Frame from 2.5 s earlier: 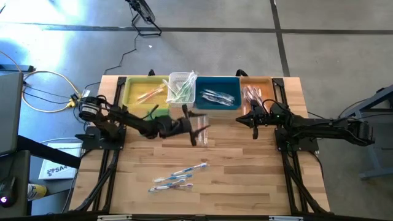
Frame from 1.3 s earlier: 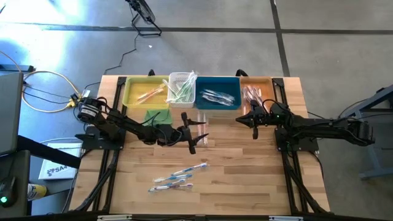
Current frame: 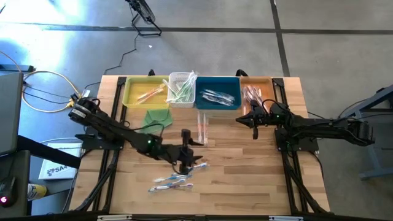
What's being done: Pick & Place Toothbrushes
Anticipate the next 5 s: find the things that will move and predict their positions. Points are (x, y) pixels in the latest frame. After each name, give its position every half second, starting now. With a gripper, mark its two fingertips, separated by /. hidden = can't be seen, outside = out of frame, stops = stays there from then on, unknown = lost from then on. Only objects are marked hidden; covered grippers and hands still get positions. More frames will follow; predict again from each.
robot's left gripper: (204, 145)/(203, 155) (200, 146)/(200, 157) (201, 154)/(201, 164) (202, 154)/(202, 164) (204, 156)/(204, 166) (206, 160)/(205, 170) (205, 160)/(204, 170) (208, 153)/(208, 163) (208, 157)/(207, 167) (203, 160)/(202, 170) (202, 161)/(202, 170)

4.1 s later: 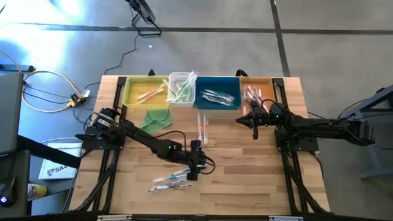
robot's left gripper: (207, 157)/(207, 167) (203, 160)/(202, 170) (203, 161)/(202, 171) (202, 162)/(202, 171) stops

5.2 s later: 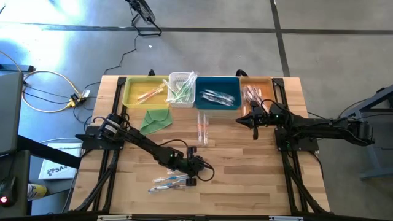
blue and white wrapped toothbrush: (186, 170) (192, 165) (194, 153) (195, 125) (191, 92) (196, 82) (205, 83) (211, 87) (216, 93) stops
robot's left gripper: (203, 165)/(203, 168) (208, 165)/(208, 165) (209, 155)/(209, 155) (205, 127)/(205, 127) (203, 92)/(203, 92) (203, 83)/(203, 83) (214, 79)/(214, 80) (223, 83)/(223, 83) (227, 90)/(227, 91) (229, 91)/(229, 92) (225, 93)/(225, 93)
robot's right gripper: (236, 120)/(236, 120) (236, 120)/(236, 120) (236, 121)/(236, 121) (236, 122)/(236, 122) (236, 121)/(236, 121) (237, 111)/(237, 111) (236, 115)/(236, 115) stops

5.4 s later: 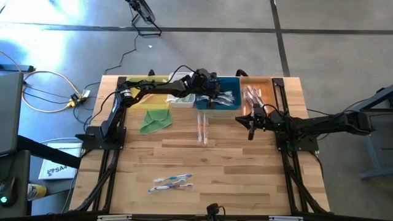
blue and white wrapped toothbrush: (214, 96) (216, 100) (217, 103) stops
robot's left gripper: (225, 92)/(225, 94) (226, 90)/(226, 95) (226, 90)/(226, 95) (228, 96)/(227, 101) (228, 98)/(226, 104) (206, 100)/(206, 106) (191, 113)/(190, 119) (190, 115)/(190, 121) (190, 115)/(190, 121) (190, 114)/(190, 120) (182, 116)/(182, 117)

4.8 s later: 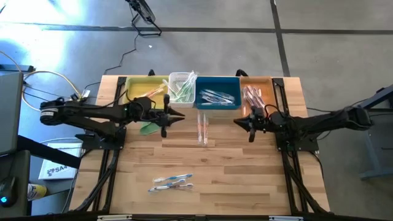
robot's left gripper: (186, 115)/(185, 118) (176, 117)/(176, 117) (170, 119)/(170, 119) stops
robot's right gripper: (234, 121)/(234, 121) (225, 117)/(225, 117) (214, 117)/(214, 117) (206, 116)/(206, 116) (199, 121)/(199, 120) (205, 118)/(208, 116) (205, 126)/(208, 124) (204, 129)/(206, 127) (205, 129)/(207, 127) (202, 129)/(204, 128) (203, 129)/(203, 129)

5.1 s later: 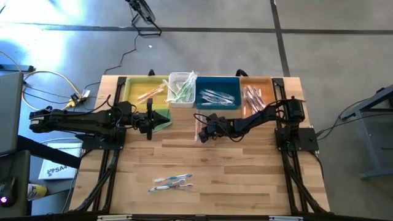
pink wrapped toothbrush: (203, 129) (204, 127) (206, 120) (205, 111) (203, 108) (202, 106) (201, 107) stops
robot's left gripper: (170, 120)/(170, 120) (170, 120)/(170, 120) (169, 112)/(169, 112) (170, 113)/(170, 114) (169, 108)/(169, 108) (169, 104)/(169, 104) (175, 97)/(176, 102) (187, 98)/(187, 104) (195, 97)/(194, 103) (196, 97)/(195, 103) (197, 100)/(196, 107)
robot's right gripper: (203, 129)/(203, 129) (205, 127)/(205, 127) (209, 124)/(209, 124) (208, 113)/(208, 113) (205, 111)/(205, 111) stops

